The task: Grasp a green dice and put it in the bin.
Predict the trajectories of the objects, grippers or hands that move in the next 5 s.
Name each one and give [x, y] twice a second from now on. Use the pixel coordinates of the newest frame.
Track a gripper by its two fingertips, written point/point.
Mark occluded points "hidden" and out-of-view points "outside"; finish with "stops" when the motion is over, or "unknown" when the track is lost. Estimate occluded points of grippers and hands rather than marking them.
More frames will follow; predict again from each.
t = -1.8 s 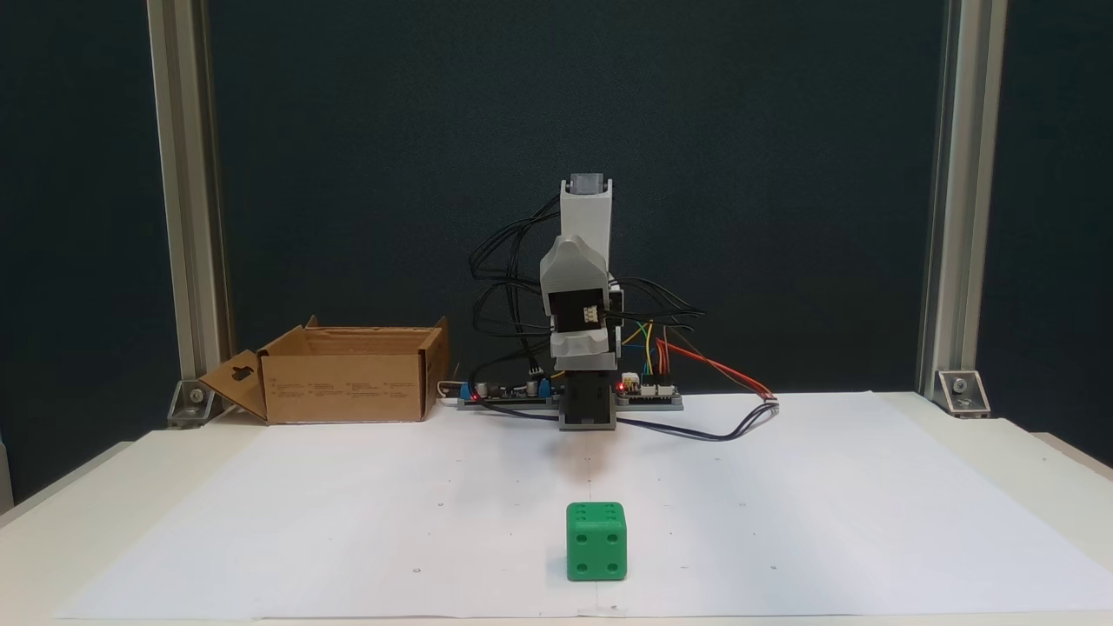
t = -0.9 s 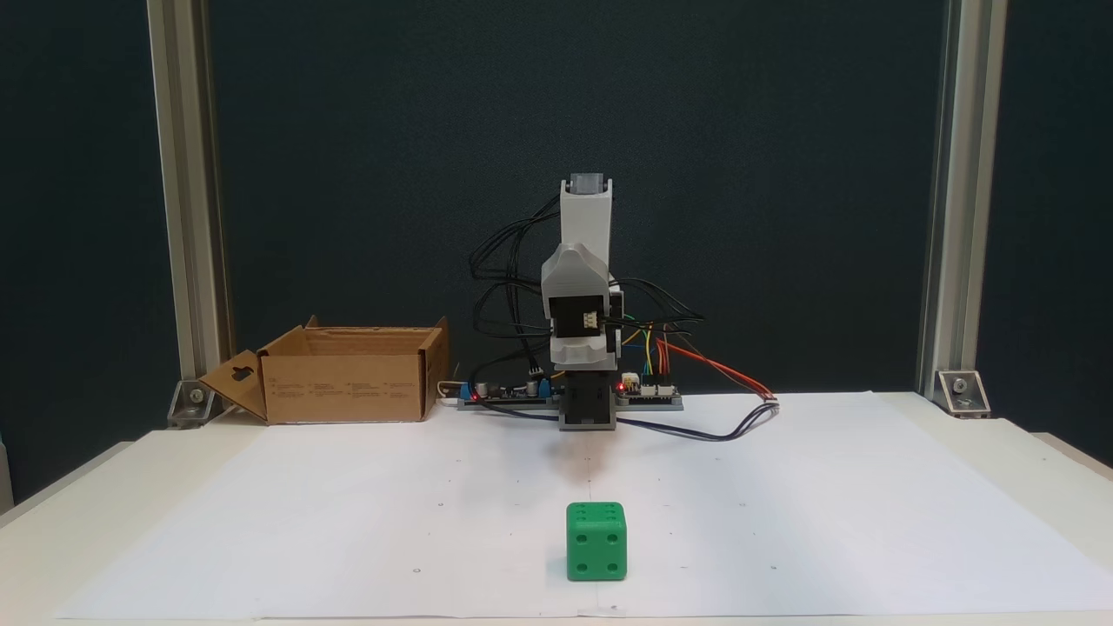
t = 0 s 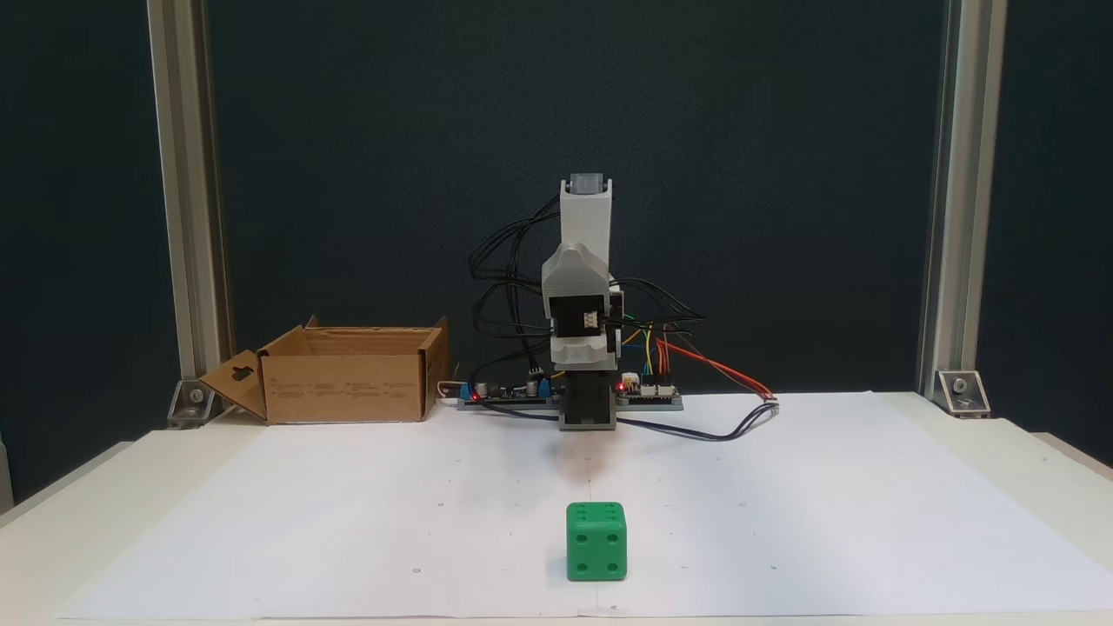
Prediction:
gripper: [579, 264]/[585, 339] [574, 301]/[582, 374] [609, 295]/[611, 350] [606, 347]/[609, 355] [579, 398]/[595, 391] [577, 431]/[593, 415] [591, 462]/[604, 440] [600, 470]/[607, 445] [600, 495]/[607, 463] [600, 526]/[607, 486] [600, 559]/[607, 515]

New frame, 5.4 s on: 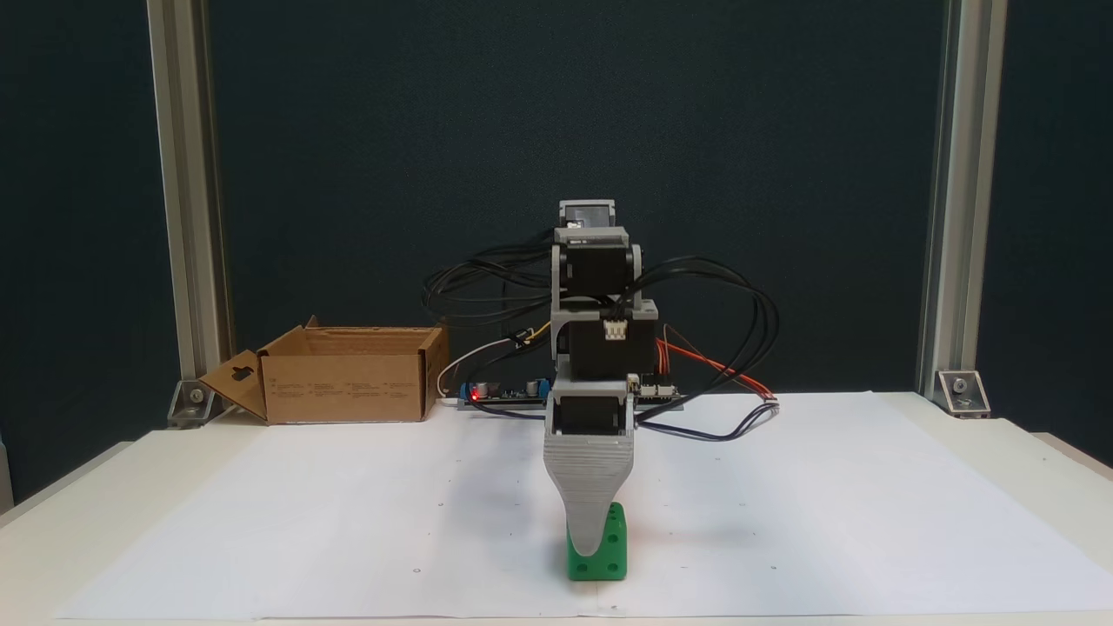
green dice: [596, 541] [596, 541] [596, 541] [596, 541] [596, 541] [593, 543] [584, 503] [554, 384] [473, 316] [367, 289] [362, 322]
gripper: [593, 580]/[602, 532] [592, 587]/[601, 538] [593, 607]/[601, 556] [592, 613]/[600, 564] [595, 606]/[601, 571] [593, 606]/[598, 580] [578, 597]/[585, 573] [579, 395]/[585, 393] [416, 334]/[437, 344] [331, 290]/[358, 301] [335, 342]/[360, 348]

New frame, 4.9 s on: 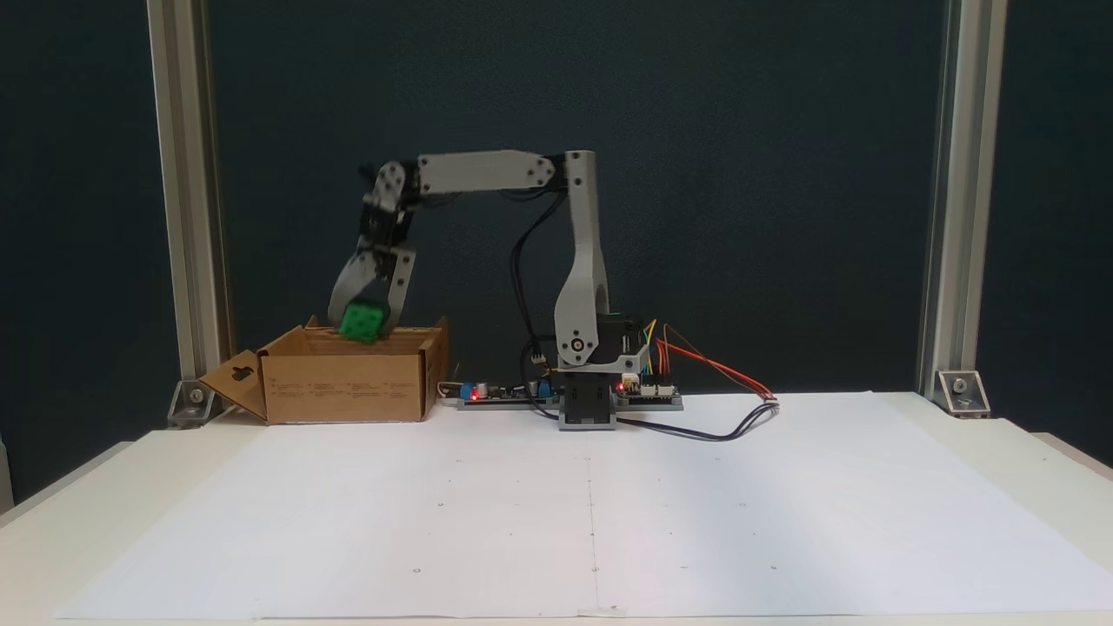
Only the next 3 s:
gripper: [336, 324]/[361, 332] [320, 343]/[352, 352] [285, 304]/[320, 323] [249, 262]/[307, 306] [577, 265]/[580, 315] [571, 243]/[574, 316] [563, 305]/[566, 377]

